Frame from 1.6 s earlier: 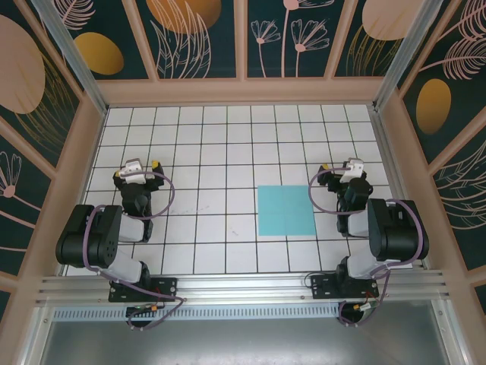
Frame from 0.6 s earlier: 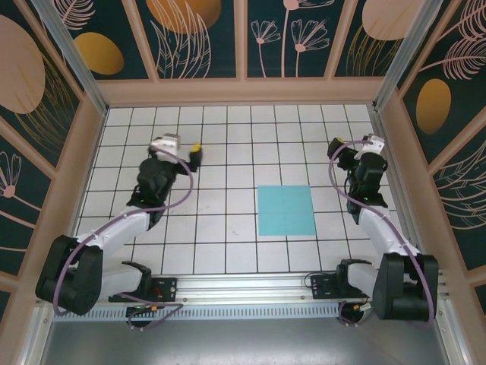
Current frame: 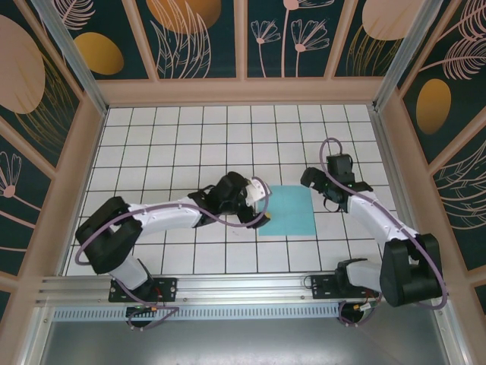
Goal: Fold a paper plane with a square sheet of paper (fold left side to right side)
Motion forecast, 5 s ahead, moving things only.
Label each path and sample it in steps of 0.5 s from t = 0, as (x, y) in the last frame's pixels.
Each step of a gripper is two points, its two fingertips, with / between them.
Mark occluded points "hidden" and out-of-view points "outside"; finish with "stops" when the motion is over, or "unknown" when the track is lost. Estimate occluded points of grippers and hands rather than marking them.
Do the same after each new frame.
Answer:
light blue paper sheet: (286, 211) (286, 211) (286, 211) (284, 210) (281, 208) (277, 200) (274, 178) (265, 171) (260, 173) (250, 195) (247, 197)
robot's left gripper: (255, 190)/(268, 214) (267, 208)/(275, 232) (265, 213)/(272, 236) (265, 213)/(272, 236) (263, 212)/(271, 235) (230, 167)/(249, 183) (227, 163)/(240, 164) (240, 161)/(245, 159) (249, 166)/(249, 166) (234, 188)/(234, 187) (224, 188)/(225, 188)
robot's right gripper: (308, 178)/(331, 189) (294, 189)/(319, 197) (290, 195)/(314, 202) (282, 199)/(305, 205) (284, 202)/(296, 206) (286, 195)/(292, 197) (282, 170)/(285, 171) (275, 161)/(277, 161) (270, 160)/(274, 162) (281, 171)/(296, 176) (269, 187)/(279, 191)

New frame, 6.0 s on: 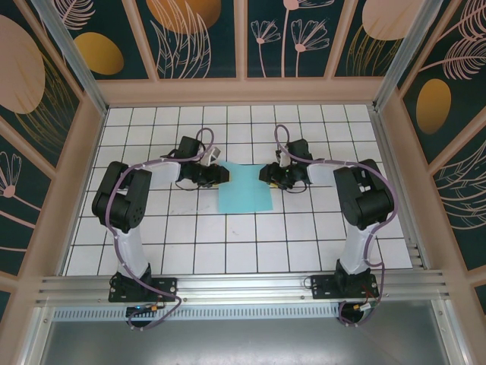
light blue paper sheet: (245, 189) (250, 188) (255, 187) stops
robot's left gripper: (225, 181)/(230, 180) (232, 177)/(238, 174) (244, 175)/(250, 171) (246, 174)/(253, 170) (245, 175)/(252, 170) (245, 174)/(252, 171) (247, 175)/(253, 172) (246, 175)/(253, 171) (234, 173)/(244, 170) (239, 182)/(248, 180) (240, 182)/(249, 180)
robot's right gripper: (259, 178)/(267, 182) (259, 179)/(267, 182) (260, 177)/(267, 182) (259, 168)/(266, 174) (254, 169)/(258, 173) (254, 168)/(258, 172) (257, 170)/(261, 174) (256, 174)/(256, 174) (263, 176)/(263, 176) (264, 177)/(265, 178) (271, 172)/(277, 176)

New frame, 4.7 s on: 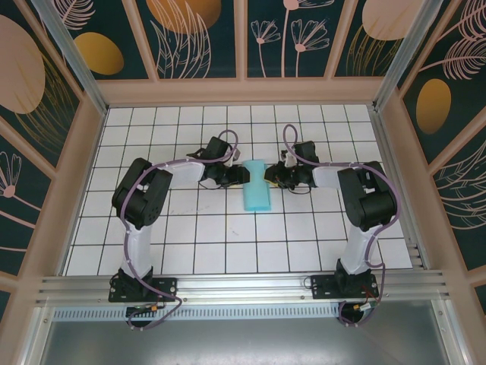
robot's right gripper: (264, 177)/(267, 180) (278, 167)/(285, 172) (281, 172)/(288, 176) (281, 173)/(288, 177) (281, 173)/(288, 178) (276, 175)/(283, 179) (272, 179)/(278, 182) (269, 178)/(274, 181) (267, 181)/(270, 183) (262, 183)/(266, 184) (263, 185)/(266, 187)

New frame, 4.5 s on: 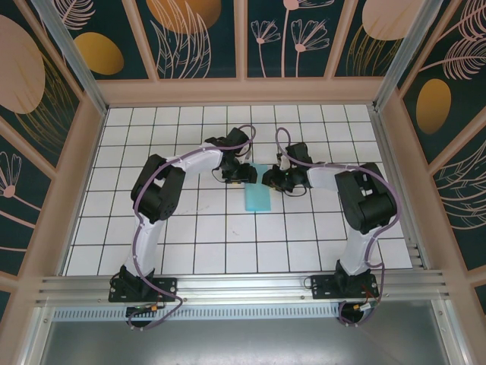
robot's left gripper: (240, 183)/(253, 183) (240, 182)/(254, 182) (249, 173)/(257, 172) (251, 181)/(259, 180) (249, 183)/(257, 182) (237, 179)/(246, 177) (248, 175)/(254, 174) (249, 176)/(256, 175) (245, 169)/(254, 167) (245, 166)/(254, 164) (235, 159)/(245, 157)

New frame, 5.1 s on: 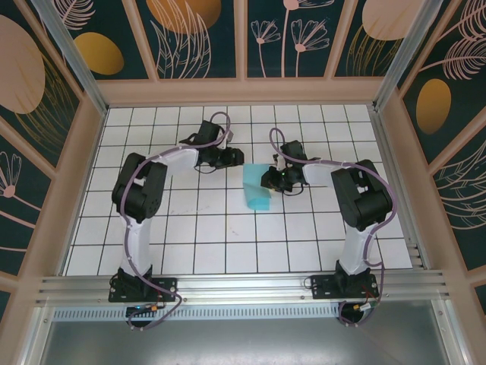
robot's left gripper: (233, 163)/(243, 161) (248, 176)/(257, 175) (247, 176)/(256, 174) (247, 176)/(256, 175) (247, 176)/(256, 174) (246, 179)/(255, 178) (251, 181)/(260, 181) (251, 193)/(259, 193) (249, 198)/(257, 199) (252, 207)/(260, 209) (252, 216)/(260, 219)
robot's right gripper: (263, 185)/(266, 186) (263, 185)/(266, 186) (264, 181)/(268, 183) (264, 166)/(266, 167) (261, 167)/(264, 168) stops

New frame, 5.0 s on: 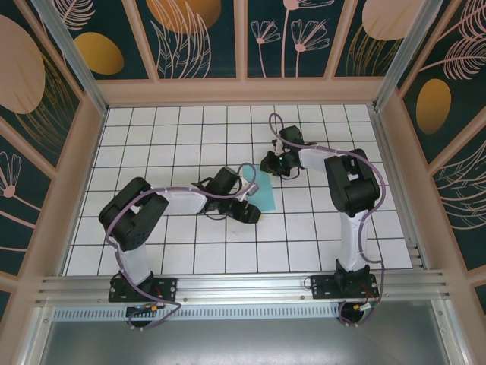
robot's left gripper: (252, 215)/(260, 219) (248, 187)/(256, 188) (251, 185)/(259, 186) (251, 191)/(258, 193) (254, 209)/(261, 213) (249, 186)/(257, 190) (238, 177)/(248, 179) (237, 179)/(247, 180) (237, 179)/(247, 180) (239, 182)/(251, 187) (250, 187)/(266, 197)
robot's right gripper: (262, 170)/(264, 171) (262, 170)/(264, 171) (262, 170)/(264, 171) (261, 170)/(264, 171) (261, 170)/(264, 171) (258, 167)/(263, 169) (268, 178)/(279, 182) (267, 191)/(276, 196) (265, 193)/(274, 198) (262, 185)/(269, 190) (258, 174)/(264, 178)

